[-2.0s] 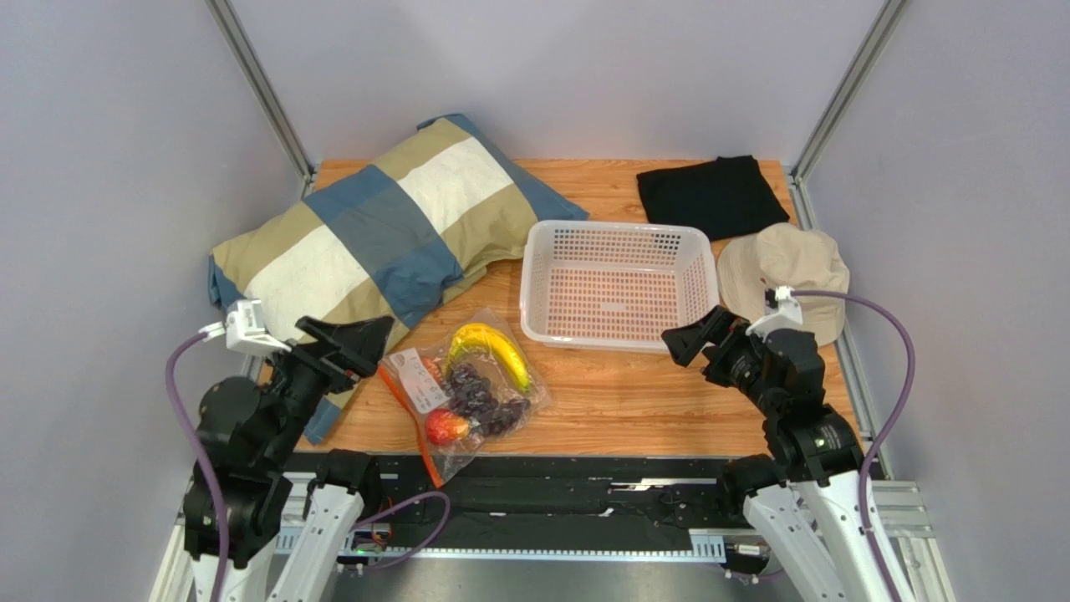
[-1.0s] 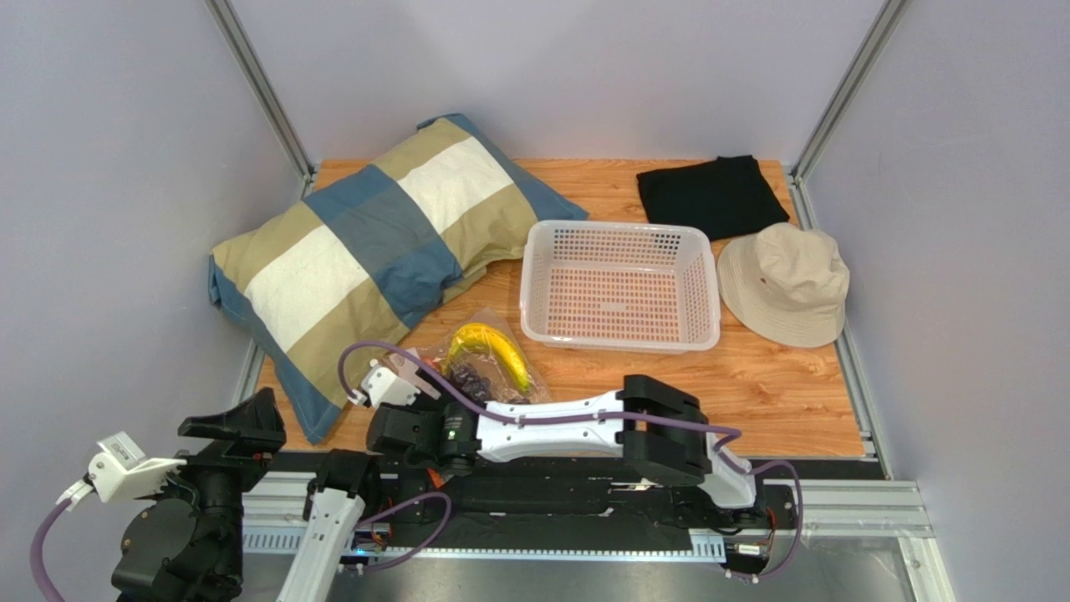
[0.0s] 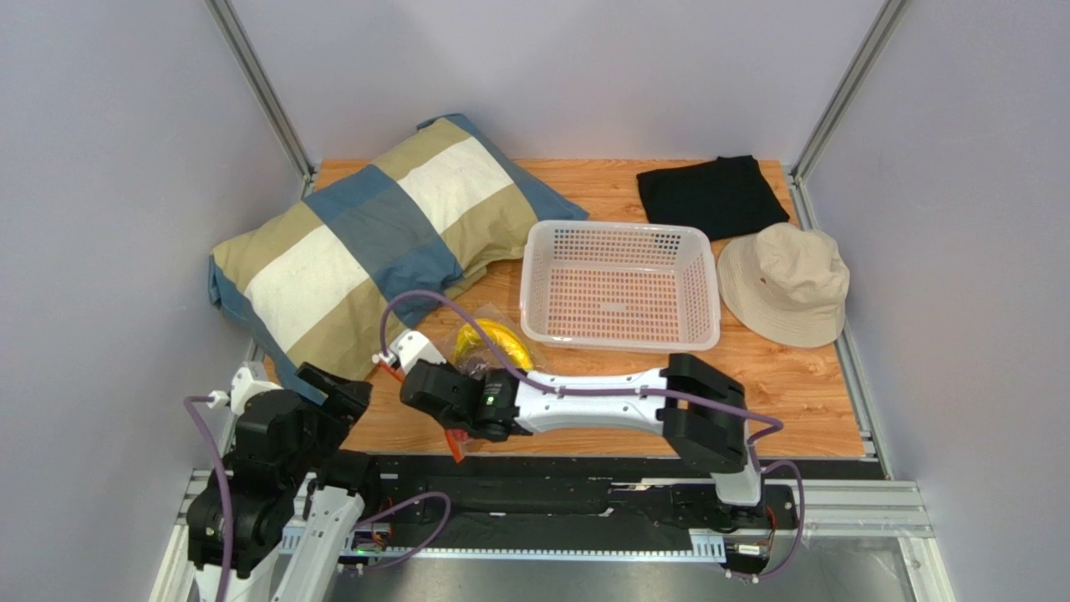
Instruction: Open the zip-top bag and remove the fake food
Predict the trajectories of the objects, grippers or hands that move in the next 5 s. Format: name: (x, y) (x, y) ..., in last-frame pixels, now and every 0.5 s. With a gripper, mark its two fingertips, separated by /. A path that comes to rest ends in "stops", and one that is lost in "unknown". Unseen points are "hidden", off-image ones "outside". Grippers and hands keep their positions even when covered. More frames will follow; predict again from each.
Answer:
yellow bananas: (497, 348) (500, 348) hidden (522, 383) (494, 377) (489, 388) (498, 394) stops
orange fruit: hidden hidden hidden hidden (445, 371) (459, 367) (470, 367) stops
red fruit: hidden (477, 410) (481, 410) (479, 412) (450, 408) (431, 406) (426, 404) (423, 398) stops
purple grapes: (487, 388) hidden (510, 401) (511, 405) (475, 392) (463, 399) (468, 402) (472, 395) stops
robot's left gripper: (338, 422)/(366, 383) (394, 407)/(417, 372) (414, 385)/(433, 352) (420, 348)/(421, 348) (422, 322)/(422, 322) (456, 326)/(456, 326) (461, 336)/(461, 336) (453, 316)/(465, 329) (461, 292)/(472, 301) (468, 299)/(474, 306) (470, 303)/(475, 309)
robot's right gripper: (441, 394)/(441, 394) (444, 388)/(444, 388) (445, 393)/(445, 393) (442, 398)/(444, 396) (462, 360)/(490, 328) (484, 345)/(494, 302) (477, 321)/(475, 301) (472, 320)/(472, 320) (473, 326)/(473, 326) stops

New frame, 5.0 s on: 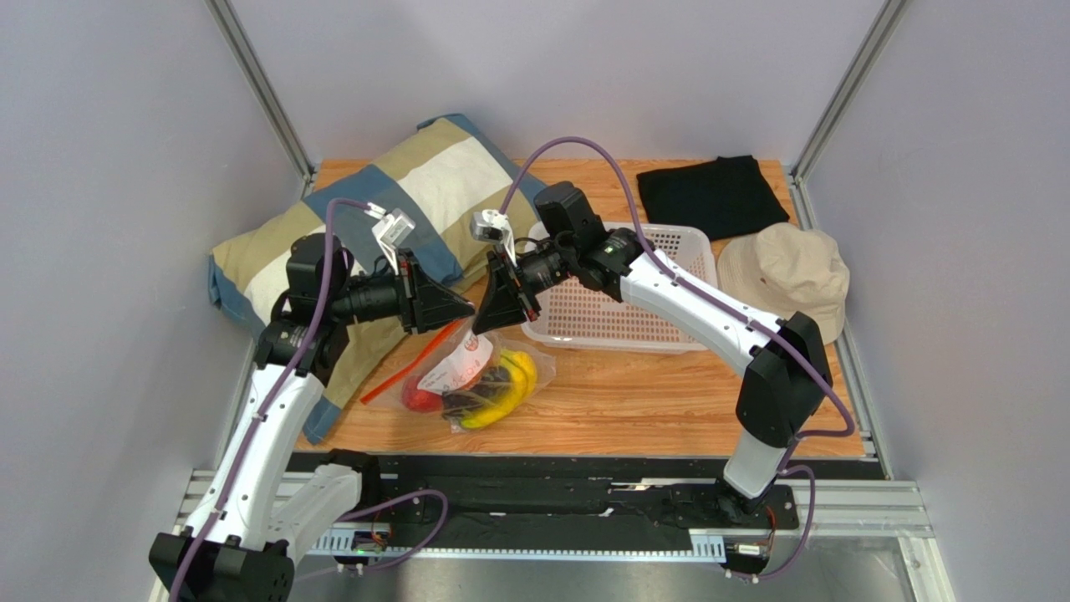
clear zip-top bag: (463, 373) (462, 375) (465, 370) (456, 366) (440, 338) (443, 328) (448, 329) (448, 329) (450, 329) (450, 332) (454, 340)
yellow bananas: (502, 390) (500, 391) (503, 391) (489, 387) (458, 352) (450, 327) (456, 326) (456, 326) (458, 326) (460, 328) (457, 337)
orange fruit: (470, 361) (462, 384) (463, 383) (454, 377) (439, 351) (436, 335) (443, 333) (443, 333) (446, 333) (446, 336) (457, 348)
red fruit: (423, 393) (420, 395) (430, 395) (432, 409) (435, 388) (444, 372) (449, 366) (450, 366) (451, 366) (451, 369) (459, 380)
purple grapes: (475, 393) (476, 395) (485, 391) (472, 392) (443, 371) (437, 362) (438, 363) (438, 363) (438, 363) (438, 366) (440, 381)
robot's left gripper: (471, 304)/(474, 308) (472, 308)/(472, 308) (460, 326)/(460, 326) (417, 377)/(417, 377) (421, 398)/(421, 398) (443, 384)/(443, 384) (447, 378)/(447, 378) (448, 379)/(448, 379) (448, 380)/(448, 380) (448, 381)/(448, 381) (427, 337)/(453, 337)
robot's right gripper: (473, 330)/(473, 330) (467, 336)/(467, 333) (487, 313)/(487, 313) (497, 287)/(497, 287) (435, 261)/(435, 261) (462, 265)/(490, 264) (487, 278)/(518, 280) (472, 285)/(501, 287) (471, 273)/(499, 275) (469, 274)/(488, 275) (461, 292)/(461, 292)

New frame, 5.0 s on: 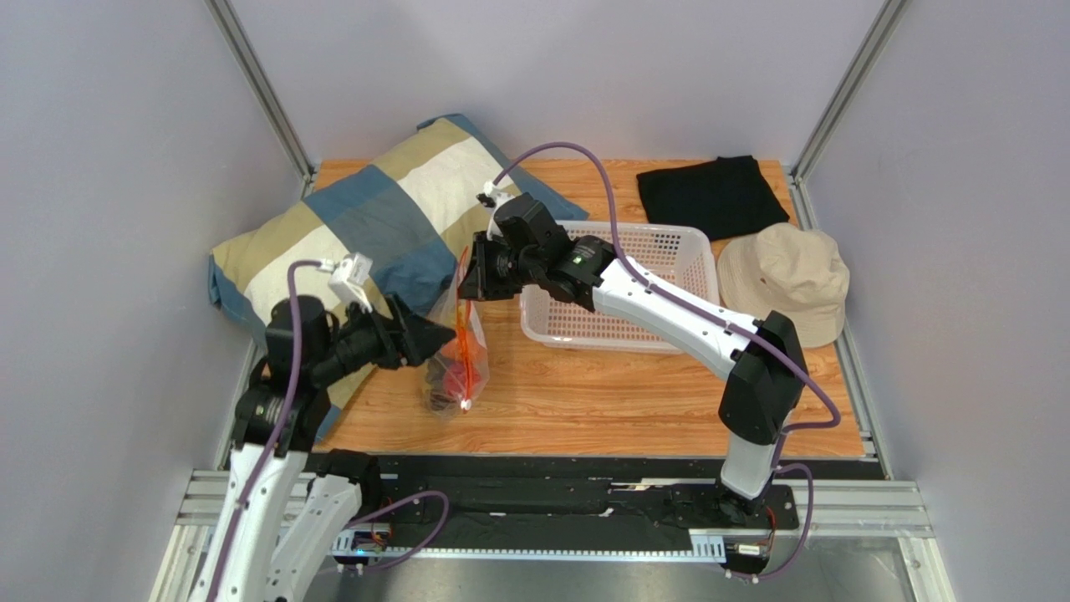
yellow bananas: (456, 338) (451, 344) (446, 343) (443, 344) (443, 348) (439, 355) (436, 357) (436, 357) (439, 348) stops
orange fruit: (458, 350) (457, 348) (450, 348) (462, 349) (469, 348) (474, 351) (483, 351) (485, 346) (502, 321) (568, 267) (614, 295)
red fruit: (460, 381) (458, 382) (448, 380) (459, 383) (465, 381) (465, 383) (472, 383) stops
robot's left gripper: (427, 332)/(454, 331) (432, 315)/(459, 312) (440, 312)/(440, 312) (429, 309)/(429, 309) (444, 309)/(444, 309) (445, 308)/(445, 308) (443, 309)/(443, 309) (452, 314)/(452, 314) (460, 301)/(460, 301) stops
robot's right gripper: (460, 293)/(460, 293) (455, 297)/(455, 297) (458, 296)/(458, 296) (485, 300)/(487, 299) (474, 306)/(495, 295) (455, 345)/(476, 330) (459, 360)/(494, 333) (481, 357)/(499, 344) (468, 328)/(492, 313) (564, 253)/(588, 250) (589, 284)/(630, 280)

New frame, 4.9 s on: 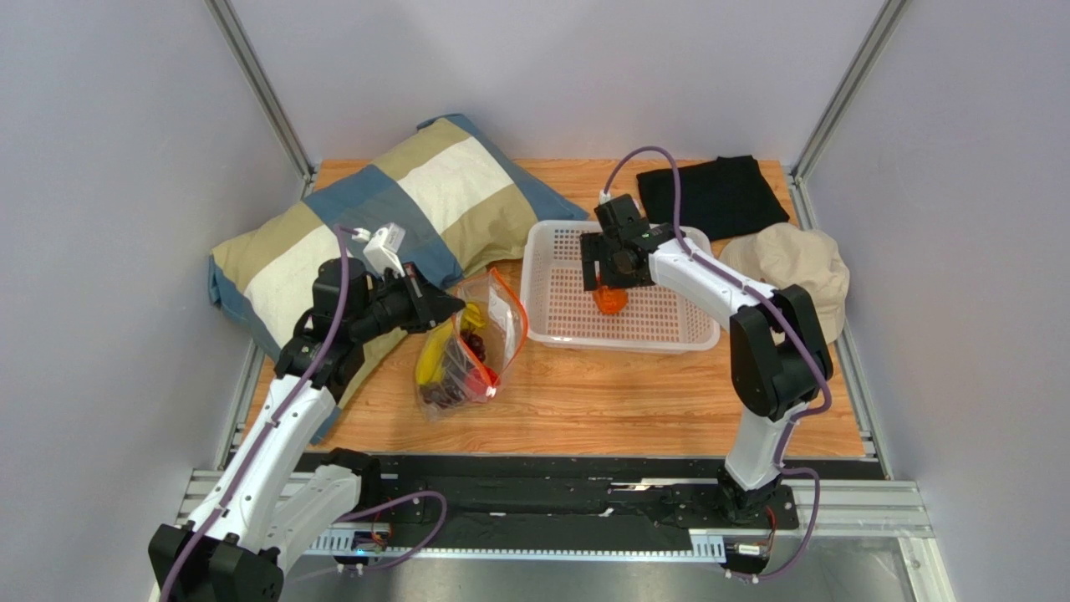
clear zip-top bag: (470, 343) (470, 343) (467, 351) stops
orange fruit: (610, 296) (630, 288) (630, 288) (630, 288) (630, 288) (630, 288) hidden hidden (630, 288) stops
red fruit: (478, 381) (478, 381) (478, 384) (475, 396) (476, 391) (488, 369) (579, 315) (590, 319) hidden (605, 316) (605, 317)
robot's left gripper: (464, 302)/(464, 302) (465, 303)/(465, 303) (467, 304)/(467, 304) (479, 315)/(479, 315) (474, 334)/(474, 334) (476, 332)/(476, 332) (479, 333)/(479, 333) (485, 323)/(485, 323) (489, 317)/(489, 317) (484, 315)/(484, 315) (476, 313)/(476, 313)
robot's right gripper: (591, 286)/(630, 283) (515, 309)/(539, 297) (474, 364)/(495, 350) (467, 393)/(494, 374) (468, 405)/(492, 390) (484, 378)/(507, 366) (582, 293)/(610, 291) (579, 297)/(620, 291) (516, 323)/(529, 314) (489, 354)/(508, 339) (468, 341)/(488, 323)

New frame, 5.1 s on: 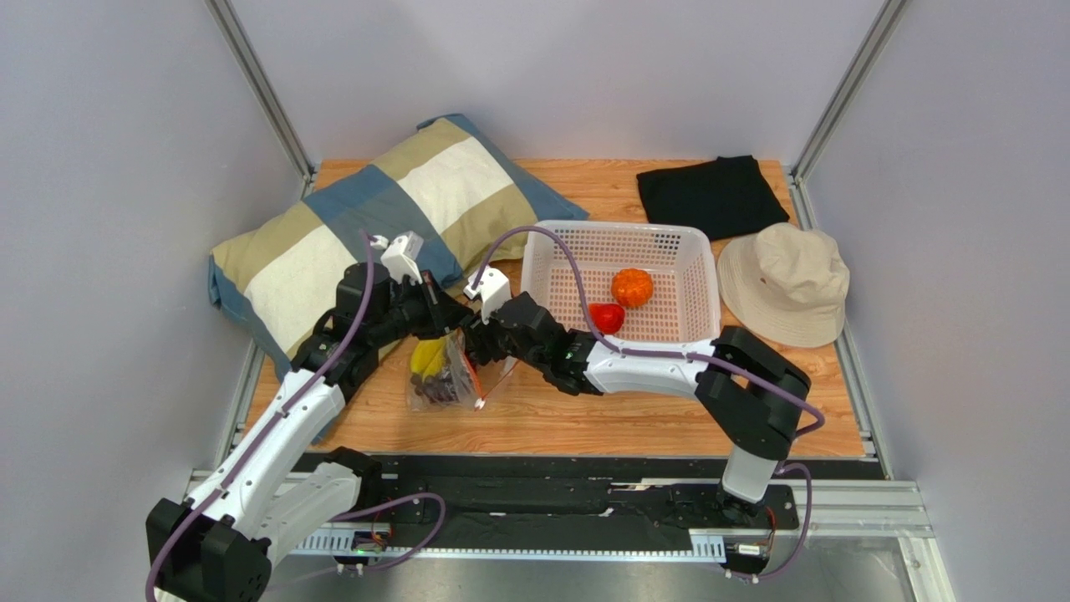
yellow bananas: (438, 348) (433, 350) (441, 354) (454, 336) (460, 331) (501, 282) (570, 243) (568, 284) stops
purple grapes: (440, 383) (441, 383) (454, 394) (462, 379) (456, 379) (443, 378) stops
robot's left gripper: (474, 312)/(474, 312) (468, 311)/(468, 311) (477, 307)/(477, 307) (462, 297)/(462, 297) (463, 297)/(463, 297) (448, 298)/(448, 298) (447, 308)/(447, 308) stops
robot's right gripper: (466, 337)/(485, 319) (475, 321)/(476, 319) (487, 326)/(488, 325) (498, 313)/(498, 313) (487, 325)/(487, 325) (549, 275)/(549, 274) (620, 247)/(621, 247) (602, 278)/(612, 276) (556, 265)/(590, 255) (467, 336)/(478, 331) (451, 354)/(466, 350)

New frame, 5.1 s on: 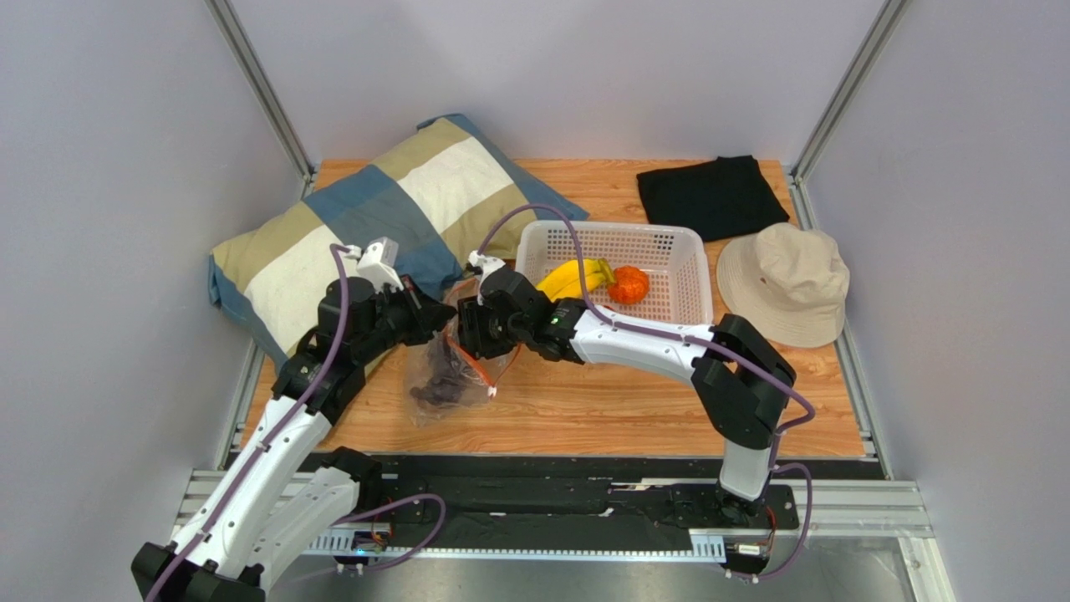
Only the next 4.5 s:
purple grapes: (441, 383) (465, 377) (471, 378) (471, 381) (470, 357) (476, 331) (477, 338) (516, 302) (580, 234) (652, 282)
robot's left gripper: (456, 309)/(456, 309) (462, 303)/(462, 303) (449, 330)/(449, 330) (448, 329)/(448, 329) (444, 307)/(444, 307) (451, 311)/(451, 311) (465, 317)/(465, 317) (445, 316)/(445, 316) stops
robot's right gripper: (454, 351)/(470, 346) (462, 344)/(485, 334) (457, 372)/(485, 358) (469, 362)/(476, 359) (461, 345)/(468, 341) (479, 327)/(486, 323) (461, 320)/(469, 319) (483, 329)/(491, 326) (562, 229)/(570, 228) (650, 271)/(658, 272)

